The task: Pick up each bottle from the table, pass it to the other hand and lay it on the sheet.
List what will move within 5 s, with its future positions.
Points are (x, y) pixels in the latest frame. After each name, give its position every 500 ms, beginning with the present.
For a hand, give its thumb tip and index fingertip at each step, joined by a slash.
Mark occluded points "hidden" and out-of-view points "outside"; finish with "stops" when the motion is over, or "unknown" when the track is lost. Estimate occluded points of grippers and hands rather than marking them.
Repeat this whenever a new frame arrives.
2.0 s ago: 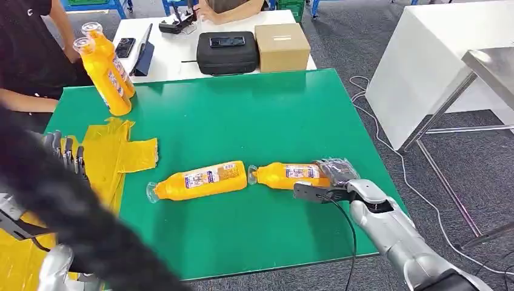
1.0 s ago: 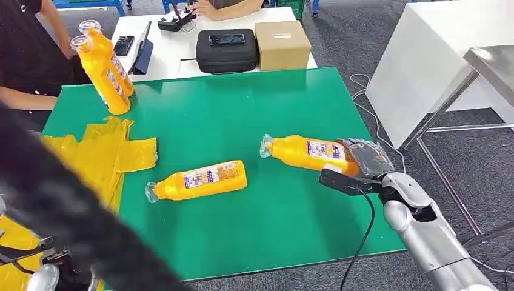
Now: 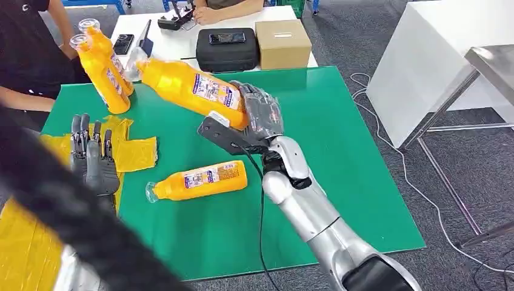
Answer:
orange detergent bottle: (194, 89) (161, 120) (148, 129) (136, 129) (124, 147) (118, 158) (115, 164) (113, 169) (110, 174) stops
left robot hand: (93, 141)/(108, 129) (120, 128)/(110, 118) (124, 144)/(116, 126) (127, 145)/(122, 123) (120, 146)/(124, 126) (115, 150)/(123, 131) (112, 156)/(119, 138) (108, 161)/(113, 145) (104, 165)/(108, 151) (102, 166)/(107, 152) (97, 161)/(102, 148)
right robot hand: (225, 119)/(230, 81) (197, 145)/(202, 108) (183, 154)/(189, 116) (173, 155)/(180, 116) (163, 171)/(164, 132) (157, 182)/(158, 143) (156, 190)/(156, 150) (153, 195)/(153, 154) (151, 199)/(150, 158) (150, 200)/(149, 158) (157, 198)/(157, 150)

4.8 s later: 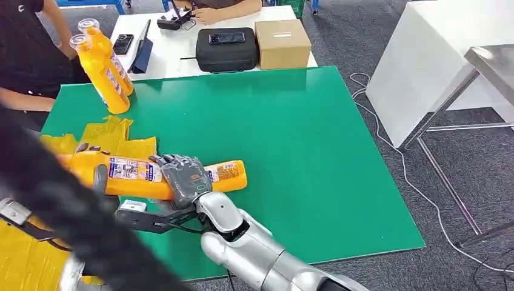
orange detergent bottle: (108, 174) (103, 166) (84, 154) (65, 141) (96, 171) (110, 190) (110, 191) (109, 191) (109, 191) (109, 191) (107, 187)
left robot hand: (102, 166)/(107, 151) (87, 155)/(89, 142) (73, 144)/(54, 129) (89, 137)/(49, 117) (113, 180)/(106, 150) (127, 205)/(131, 166) (128, 208)/(130, 165) (100, 205)/(98, 165) (56, 201)/(47, 166) (51, 203)/(39, 166) (52, 203)/(39, 166)
right robot hand: (150, 199)/(149, 157) (166, 194)/(167, 141) (173, 181)/(183, 130) (184, 170)/(194, 129) (186, 172)/(195, 131) (184, 176)/(193, 135) (183, 178)/(192, 138) (190, 181)/(198, 143) (204, 183)/(210, 150) (208, 189)/(211, 157) (214, 199)/(210, 167)
human hand on the left: (67, 101)/(74, 108) (67, 101)/(74, 108) (67, 101)/(74, 108) (67, 101)/(74, 108) (67, 102)/(74, 108) (68, 103)/(75, 109) (69, 104)/(76, 110) (67, 97)/(72, 103) (63, 84)/(67, 90) (76, 124)/(78, 133) (72, 175)/(81, 172)

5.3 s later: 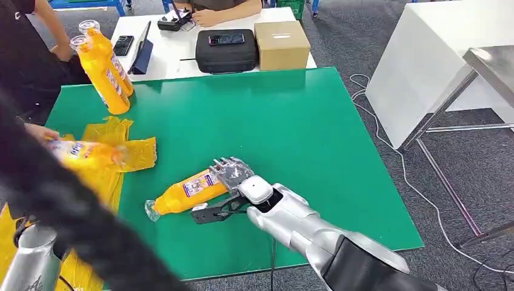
orange detergent bottle: (80, 154) (53, 69) (69, 65) stops
orange detergent bottle: (195, 190) (195, 190) (195, 195) (197, 199) (200, 211) (203, 209) (209, 169) (211, 136) (185, 133) (171, 137) (170, 138)
left robot hand: (52, 203)/(39, 166) (52, 191)/(36, 153) (51, 135)/(31, 96) (53, 136)/(33, 96) (54, 136)/(34, 96) (52, 140)/(36, 102) (67, 151)/(53, 126) (85, 156)/(75, 145) (104, 151)/(94, 144) (133, 155)/(121, 143) (160, 165)/(151, 148)
right robot hand: (214, 199)/(210, 167) (214, 200)/(209, 167) (219, 203)/(213, 174) (221, 205)/(214, 177) (227, 210)/(219, 183) (231, 208)/(225, 182) (236, 177)/(234, 150) (238, 156)/(240, 122) (217, 158)/(220, 123) (204, 162)/(208, 127) (204, 163)/(209, 128)
human hand on the left: (50, 147)/(59, 135) (67, 88)/(82, 96) (64, 78)/(69, 92) (54, 110)/(52, 120) (52, 116)/(49, 126) (53, 118)/(51, 129) (53, 123)/(55, 134) (54, 124)/(58, 135) (57, 119)/(62, 131) stops
human hand on the right: (196, 11)/(192, 16) (196, 11)/(192, 16) (197, 14)/(193, 18) (197, 15)/(193, 19) (197, 15)/(193, 20) (197, 15)/(193, 20) (196, 10)/(192, 15) (195, 8)/(191, 13) (193, 8)/(184, 6) (195, 8)/(189, 11) (195, 9)/(191, 14)

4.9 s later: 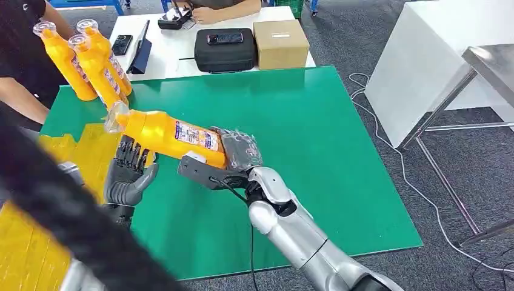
orange detergent bottle: (171, 137) (167, 139) (149, 153) (134, 165) (128, 172) (125, 174) (126, 174) (117, 173) (104, 175) (112, 181) (120, 188)
left robot hand: (156, 164)/(148, 148) (176, 169)/(166, 148) (162, 168)/(159, 143) (150, 168)/(152, 141) (144, 173)/(149, 152) (141, 174)/(146, 157) (141, 174)/(147, 158) (127, 171)/(134, 156) (107, 172)/(117, 157) (118, 187)/(129, 163) (128, 202)/(141, 169)
right robot hand: (205, 163)/(210, 127) (202, 164)/(207, 129) (187, 177)/(192, 141) (172, 190)/(177, 152) (164, 197)/(170, 161) (161, 199)/(167, 164) (162, 199)/(168, 165) (184, 191)/(191, 159) (220, 178)/(228, 150) (231, 176)/(237, 149) (242, 175)/(247, 148)
human hand on the right: (195, 9)/(191, 14) (194, 9)/(190, 14) (194, 9)/(190, 14) (194, 9)/(190, 14) (194, 9)/(190, 13) (194, 7)/(189, 10) (193, 6)/(188, 2) (192, 6)/(185, 5) (191, 5)/(182, 10) stops

